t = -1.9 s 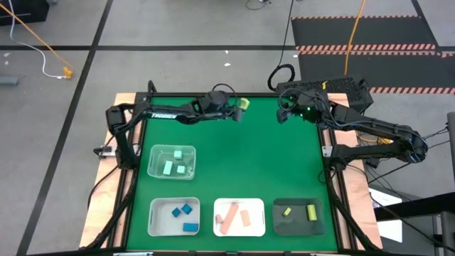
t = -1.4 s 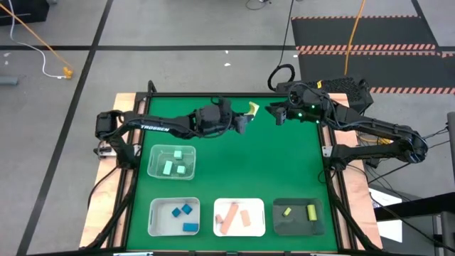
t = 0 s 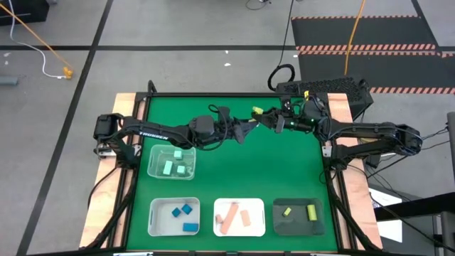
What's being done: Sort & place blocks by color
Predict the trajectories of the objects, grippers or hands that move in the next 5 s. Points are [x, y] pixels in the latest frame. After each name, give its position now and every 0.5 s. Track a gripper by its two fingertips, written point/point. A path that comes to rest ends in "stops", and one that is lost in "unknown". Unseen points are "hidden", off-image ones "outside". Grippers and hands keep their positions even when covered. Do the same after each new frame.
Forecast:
yellow arch block: [255, 116] [265, 123] [287, 161] [300, 201] [295, 214] [282, 223] stops
robot's left gripper: [256, 119]/[258, 122] [257, 131]/[260, 134] [251, 146]/[254, 148] [242, 144]/[246, 147] [233, 135]/[236, 139] [217, 132]/[219, 136] [183, 126]/[186, 131] [174, 128]/[177, 133] [185, 135]/[190, 140] [206, 150]/[211, 156] [224, 153]/[228, 160]
robot's right gripper: [252, 115]/[252, 114] [260, 120]/[260, 119] [282, 160]/[283, 158] [301, 207]/[300, 203] [296, 216]/[295, 210] [296, 216]/[294, 207] [295, 191]/[290, 178] [292, 186]/[287, 176] [290, 184]/[283, 175] [287, 181]/[281, 171] [287, 182]/[282, 172]

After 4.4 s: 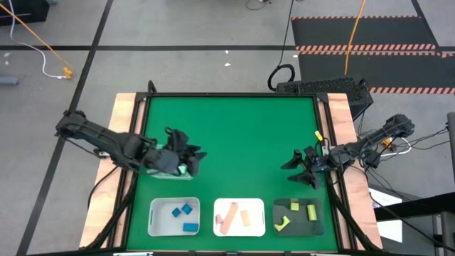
robot's left gripper: [200, 147]/[206, 152] [223, 156]/[228, 164] [212, 140]/[216, 146] [196, 136]/[198, 142] [192, 141]/[194, 149] [186, 143]/[189, 150] [173, 125]/[178, 132] [170, 122]/[175, 128] stops

